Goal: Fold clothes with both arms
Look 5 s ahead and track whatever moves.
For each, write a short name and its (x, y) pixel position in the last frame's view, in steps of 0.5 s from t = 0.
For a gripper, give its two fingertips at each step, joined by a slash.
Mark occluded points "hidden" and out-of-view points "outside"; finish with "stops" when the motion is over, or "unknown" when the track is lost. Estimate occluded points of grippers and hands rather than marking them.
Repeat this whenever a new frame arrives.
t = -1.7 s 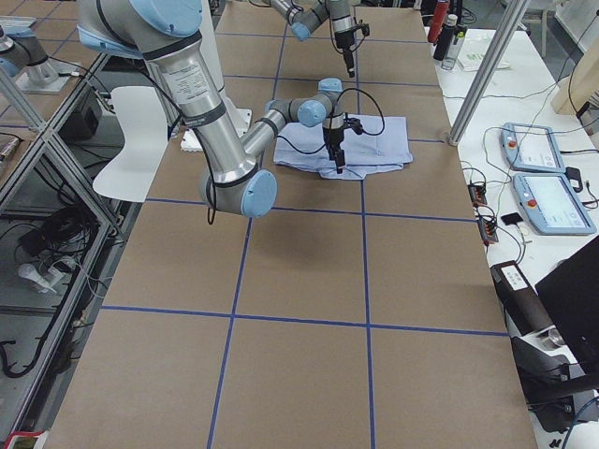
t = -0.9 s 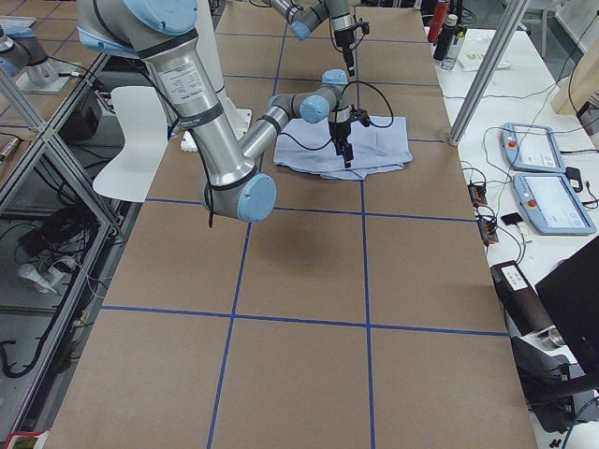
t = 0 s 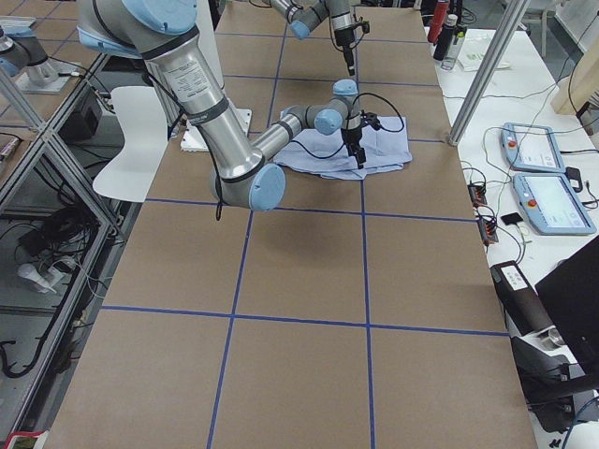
robot's left gripper: (351, 72)/(352, 76) (351, 72)/(353, 76) (352, 72)/(353, 76) (352, 71)/(353, 75) (350, 69)/(351, 71) (338, 66)/(339, 68) (311, 83)/(314, 87) (282, 101)/(286, 107) (277, 111)/(281, 117) (280, 113)/(283, 118) (284, 115)/(286, 117)
robot's right gripper: (352, 157)/(361, 169) (357, 166)/(367, 177) (371, 181)/(382, 193) (381, 187)/(393, 201) (368, 179)/(379, 196) (338, 163)/(344, 182) (314, 146)/(315, 166) (307, 140)/(305, 161) stops

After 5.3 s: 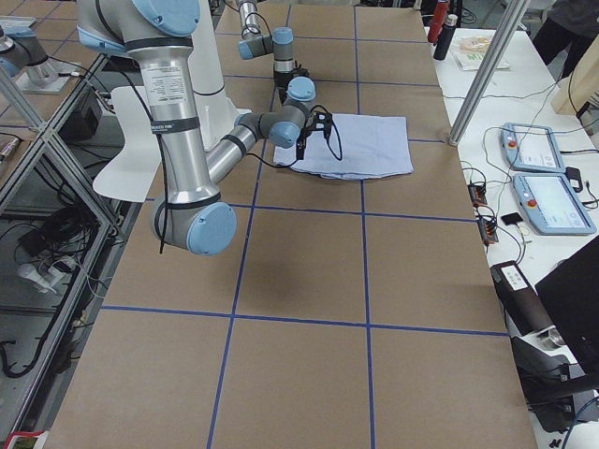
robot's right gripper: (303, 139)/(301, 159) (296, 136)/(290, 155) (290, 133)/(279, 149) (288, 137)/(275, 151) (285, 141)/(272, 153) (285, 145)/(271, 157) (286, 148)/(273, 160) (286, 149)/(272, 160) (285, 151)/(272, 163) stops

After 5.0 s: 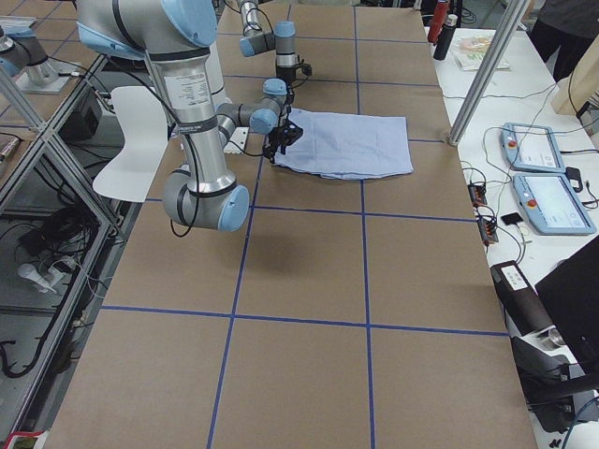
light blue shirt: (343, 145) (344, 145) (345, 145) (340, 143) (329, 142) (318, 140) (307, 137) (307, 138) (314, 139) (323, 139) (326, 140)
robot's left gripper: (289, 113)/(289, 113) (289, 113)/(289, 113) (288, 112)/(288, 112) (286, 107)/(286, 107) (276, 97)/(276, 97) (259, 88)/(259, 88) (250, 77)/(250, 78) (263, 78)/(263, 78) (299, 80)/(299, 80) (321, 91)/(321, 91) (331, 95)/(331, 95)
robot's right gripper: (284, 153)/(272, 163) (279, 159)/(278, 160) (282, 152)/(281, 152) (279, 143)/(278, 144) (266, 133)/(265, 134) (251, 121)/(250, 122) (250, 114)/(249, 115) (264, 116)/(263, 117) (299, 118)/(298, 119) (326, 124)/(326, 125) (340, 126)/(340, 127)

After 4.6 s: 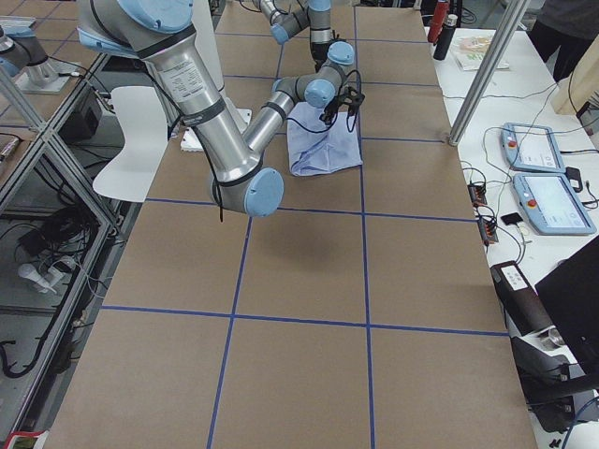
robot's left gripper: (323, 91)/(323, 91) (331, 96)/(331, 96) (334, 101)/(334, 101) (336, 106)/(337, 106) (339, 105)/(339, 105) (344, 95)/(350, 99) (344, 80)/(349, 85) (346, 55)/(347, 61) (348, 22)/(345, 30) outside/(337, 5) outside/(336, 2)
robot's right gripper: (328, 124)/(328, 125) (342, 127)/(341, 128) (352, 134)/(351, 135) (357, 133)/(356, 134) (362, 132)/(360, 135) (370, 123)/(361, 138) (375, 126)/(368, 143) (373, 150)/(372, 168) (367, 192)/(372, 214) (344, 242)/(352, 270) (338, 257)/(344, 288)

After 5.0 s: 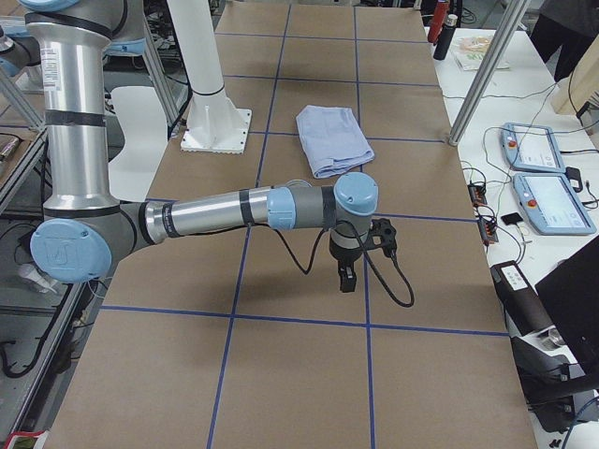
robot's left gripper: outside/(336, 2) outside/(332, 3) outside outside stops
robot's right gripper: (338, 257)/(344, 288) (320, 275)/(321, 308) (313, 283)/(312, 316) (313, 283)/(311, 317) (313, 284)/(311, 317) (314, 289)/(310, 321) (316, 288)/(312, 320) stops

